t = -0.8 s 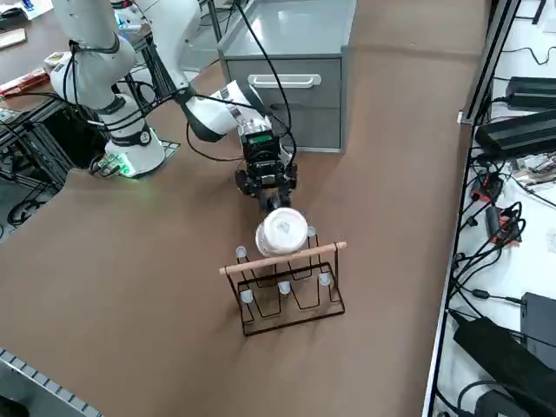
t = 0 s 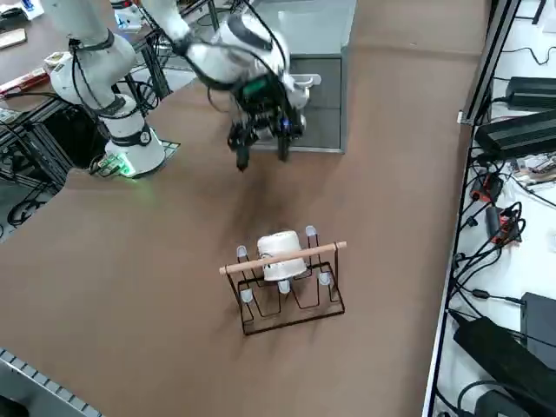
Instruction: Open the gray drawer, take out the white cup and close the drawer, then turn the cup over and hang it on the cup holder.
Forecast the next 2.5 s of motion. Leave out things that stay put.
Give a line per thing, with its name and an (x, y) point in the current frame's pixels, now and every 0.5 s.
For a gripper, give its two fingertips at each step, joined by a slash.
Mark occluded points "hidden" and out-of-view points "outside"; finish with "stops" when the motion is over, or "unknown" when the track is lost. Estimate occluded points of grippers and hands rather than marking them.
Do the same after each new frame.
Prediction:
gripper: (284, 160)/(243, 169) (240, 130)/(217, 132) (241, 101)/(231, 93) (249, 89)/(251, 68) (264, 61)/(271, 42) (262, 50)/(272, 31)

